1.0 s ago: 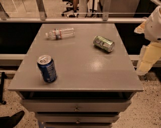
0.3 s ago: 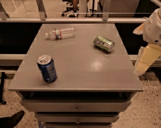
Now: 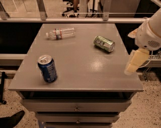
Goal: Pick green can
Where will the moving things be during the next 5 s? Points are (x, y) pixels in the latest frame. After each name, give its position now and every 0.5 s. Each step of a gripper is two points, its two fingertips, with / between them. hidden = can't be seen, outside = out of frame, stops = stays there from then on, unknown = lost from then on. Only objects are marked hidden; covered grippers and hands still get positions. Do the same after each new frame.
green can: (104, 44) (104, 44) (104, 44) (104, 44) (104, 44) (103, 40) (104, 38) (103, 36) (100, 37) stops
robot gripper: (127, 73)/(129, 35) (113, 68)/(120, 37) (108, 61)/(117, 35) (106, 56)/(117, 32) (106, 52)/(117, 31) (106, 49)/(117, 30) (106, 48)/(117, 29) (109, 45)/(116, 34) (112, 42)/(114, 38) (112, 42)/(114, 38) (109, 43)/(115, 33)

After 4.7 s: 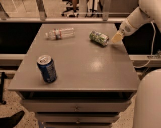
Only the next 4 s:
green can: (99, 38) (100, 37) (101, 37) (102, 36) (101, 36) (102, 37) (106, 36) (110, 36) (114, 37)
robot gripper: (112, 41)/(114, 38) (107, 44)/(115, 30) (103, 45)/(112, 27) (98, 45)/(107, 27) (94, 45)/(104, 26) (96, 43)/(103, 30) (101, 42)/(107, 30) (106, 41)/(112, 30) (108, 42)/(115, 30)

